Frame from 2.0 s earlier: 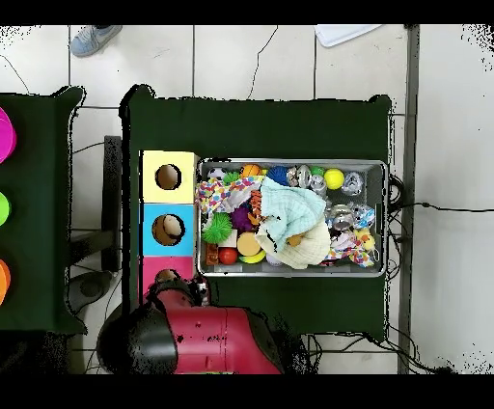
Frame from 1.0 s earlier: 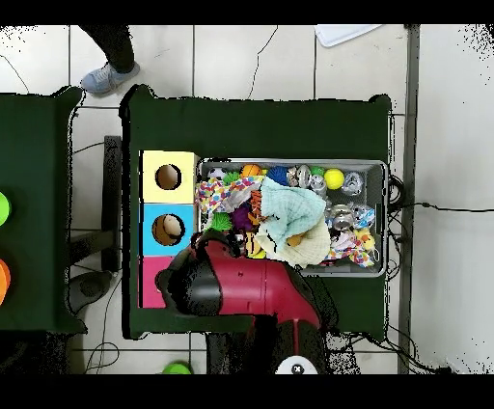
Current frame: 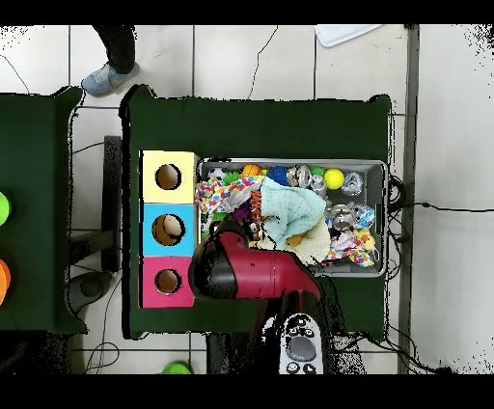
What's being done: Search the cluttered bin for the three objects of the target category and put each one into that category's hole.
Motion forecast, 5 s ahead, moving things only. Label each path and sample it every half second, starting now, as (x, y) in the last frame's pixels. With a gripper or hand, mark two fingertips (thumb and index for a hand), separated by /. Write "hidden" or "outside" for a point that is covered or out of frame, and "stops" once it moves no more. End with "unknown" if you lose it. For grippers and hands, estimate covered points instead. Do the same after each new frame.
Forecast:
orange striped tiger toy: (257, 204) (257, 204) (257, 204) (256, 204) (253, 203) (253, 203) (255, 203) (258, 201) (265, 201) stops
gripper: (237, 215)/(252, 213) (244, 218)/(259, 216) (249, 214)/(264, 212) (246, 210)/(260, 207) (241, 207)/(255, 204) (235, 207)/(249, 204) (238, 202)/(252, 199) (253, 198)/(267, 195) (267, 197)/(281, 195) (268, 194)/(282, 192) (262, 193)/(276, 191)

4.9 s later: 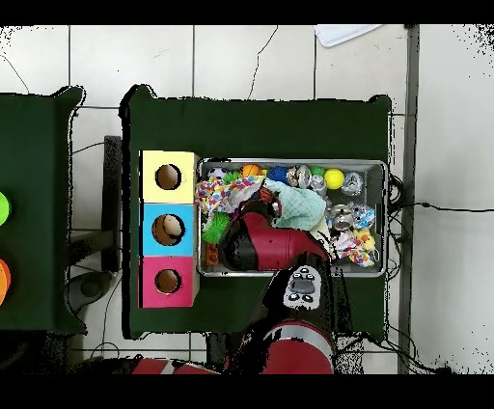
orange striped tiger toy: (266, 201) (264, 201) (263, 202) (262, 202) (261, 203) (259, 203) (258, 204) (256, 205) stops
gripper: (263, 194)/(277, 191) (260, 192)/(274, 190) (260, 196)/(274, 195) (259, 197)/(273, 197) (257, 200)/(271, 201) (254, 202)/(268, 203) (251, 206)/(265, 206) (251, 207)/(265, 207) (250, 211)/(264, 211) (250, 215)/(264, 216) (253, 214)/(263, 215)

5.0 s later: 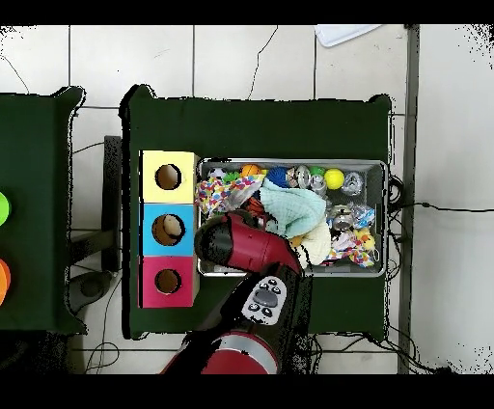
orange striped tiger toy: (255, 209) (259, 213) (259, 227) hidden hidden hidden hidden hidden hidden (168, 287) (160, 293)
pink cup: hidden hidden hidden hidden hidden hidden hidden hidden (0, 126) (2, 143) (6, 140)
human hand: outside outside outside outside outside outside outside outside (0, 120)/(5, 127) (0, 148)/(12, 156) (0, 91)/(20, 112)
gripper: (253, 214)/(264, 215) (260, 217)/(263, 217) (256, 231)/(259, 232) (235, 266)/(238, 267) (218, 270)/(221, 271) (194, 265)/(197, 266) (175, 281)/(178, 282) (166, 292)/(169, 293) (167, 284)/(170, 285) (169, 282)/(172, 283) (163, 288)/(165, 289)

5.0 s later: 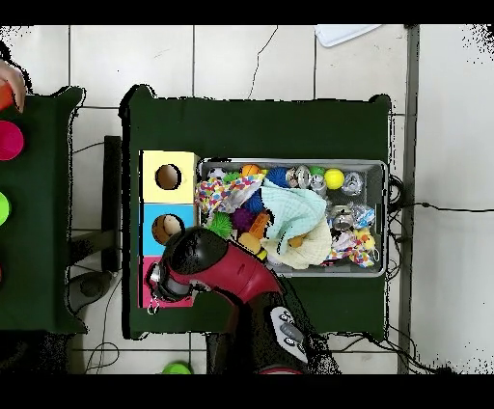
human hand: (0, 91)/(20, 112) outside outside outside outside outside (0, 244)/(7, 248) outside outside outside outside
gripper: (161, 289)/(164, 290) (160, 297)/(162, 298) (161, 300)/(164, 301) (155, 299)/(170, 305) (156, 299)/(171, 305) (163, 299)/(166, 300) (162, 294)/(164, 295) (158, 289)/(161, 290) (148, 285)/(163, 290) (152, 289)/(167, 293) (157, 290)/(172, 293)

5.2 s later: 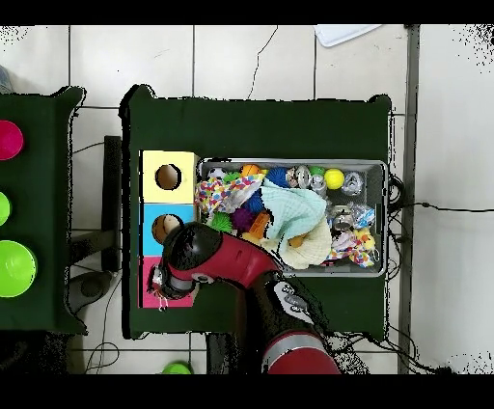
pink cup: (6, 140) (5, 139) (0, 161) stops
human hand: outside (0, 135)/(10, 144) (0, 155)/(2, 161) (0, 158)/(4, 165) outside outside outside outside outside outside outside
gripper: (158, 290)/(174, 292) (160, 289)/(176, 291) (164, 281)/(180, 283) (168, 272)/(185, 274) (184, 262)/(201, 263) (216, 245)/(233, 244) (244, 224)/(261, 222) (275, 206)/(293, 203) (321, 194)/(339, 192) (354, 183)/(373, 180) (357, 183)/(375, 180)

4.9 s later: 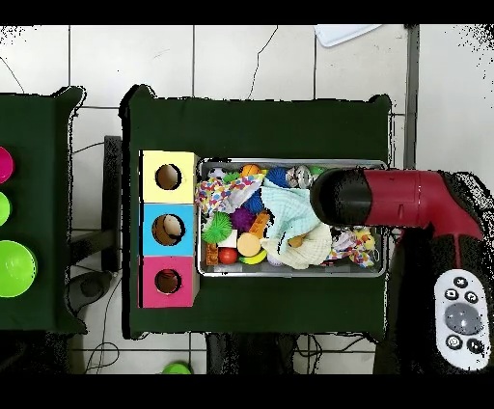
gripper: (359, 182)/(377, 179) (349, 187)/(366, 185) (344, 192)/(361, 189) (353, 198)/(369, 195) (364, 203)/(380, 200) (353, 207)/(368, 203) (353, 211)/(367, 208) (357, 217)/(372, 213) (360, 221)/(375, 218) (358, 225)/(373, 222) (357, 238)/(371, 235)

